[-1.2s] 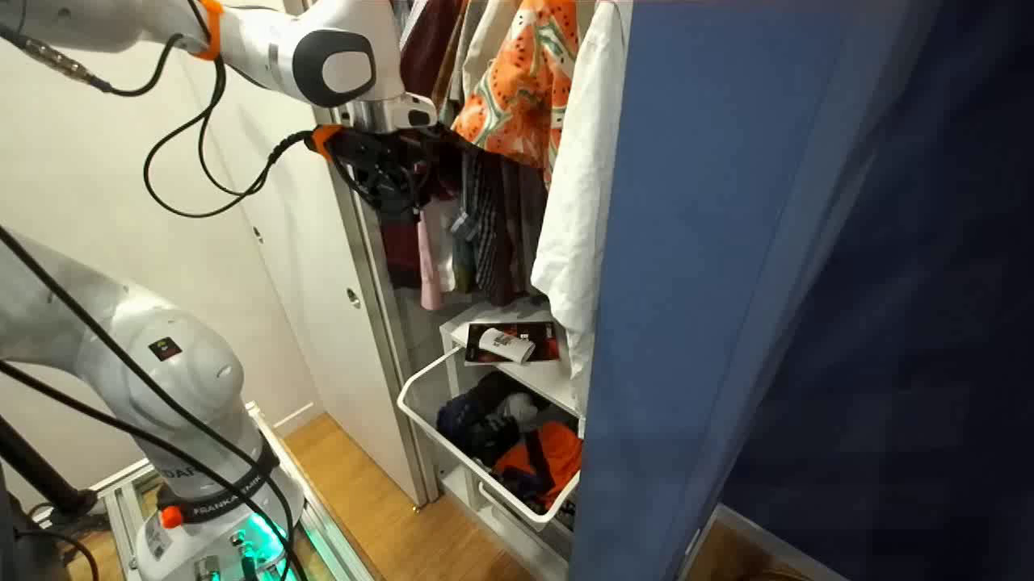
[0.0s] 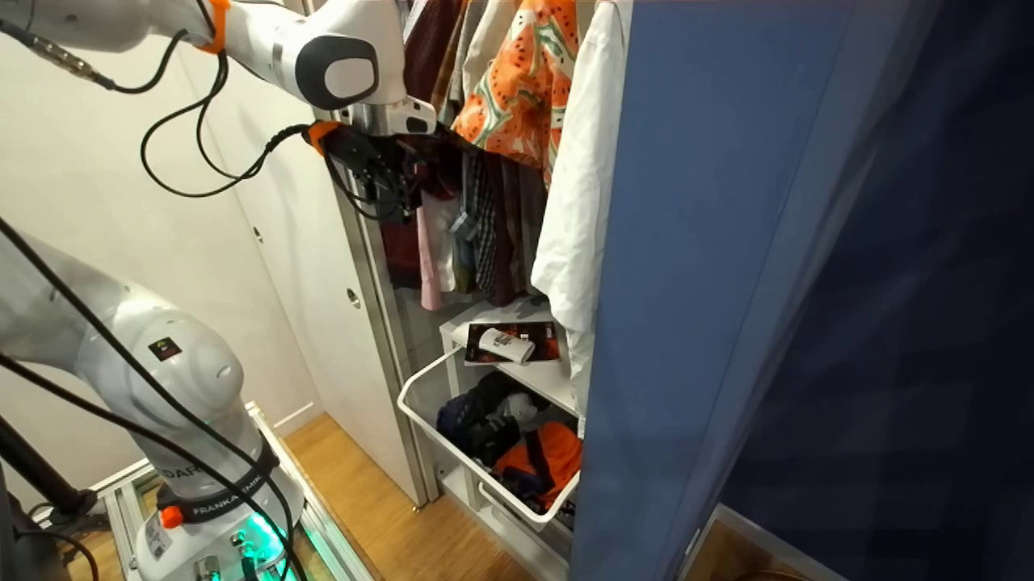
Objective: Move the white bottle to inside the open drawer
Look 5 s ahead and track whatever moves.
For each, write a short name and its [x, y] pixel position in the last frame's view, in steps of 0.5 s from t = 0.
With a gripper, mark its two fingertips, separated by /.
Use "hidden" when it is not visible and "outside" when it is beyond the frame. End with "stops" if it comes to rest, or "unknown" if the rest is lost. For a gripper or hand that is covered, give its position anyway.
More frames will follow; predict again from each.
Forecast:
black robot gripper: [399, 220]/[423, 195] [433, 264]/[460, 245] [461, 307]/[491, 289] [466, 332]/[497, 314] [459, 331]/[497, 315] [468, 333]/[505, 318] [478, 335]/[511, 319] [485, 334]/[514, 317] [489, 337]/[514, 318] [491, 341]/[513, 323] [492, 346]/[511, 327]

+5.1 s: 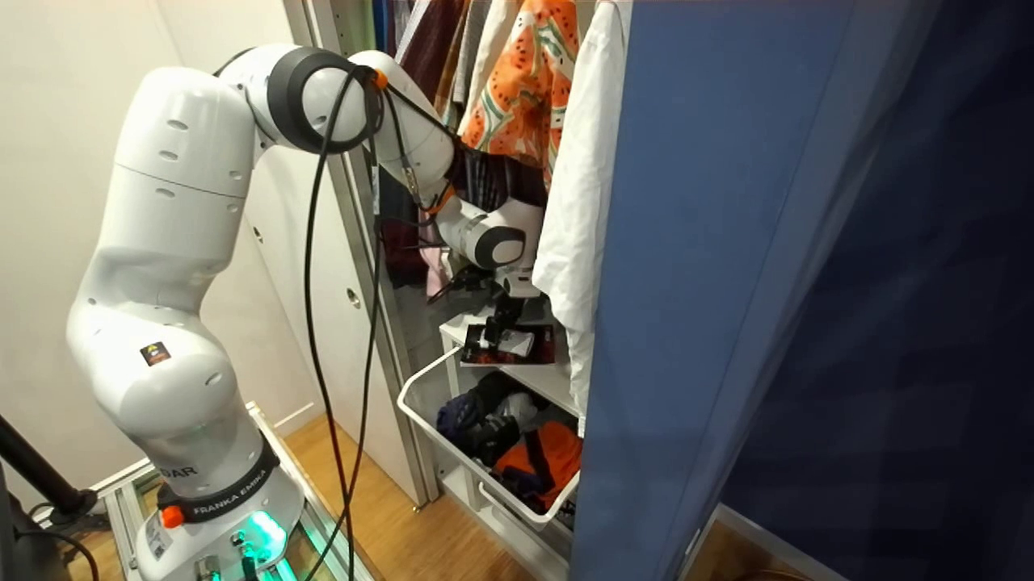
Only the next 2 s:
white bottle: [507, 339] [506, 333] [489, 345] [483, 370] [476, 394]
black robot gripper: [493, 347]/[511, 328] [493, 341]/[509, 324] [477, 353]/[491, 334] [471, 378]/[486, 359] [465, 402]/[480, 384]

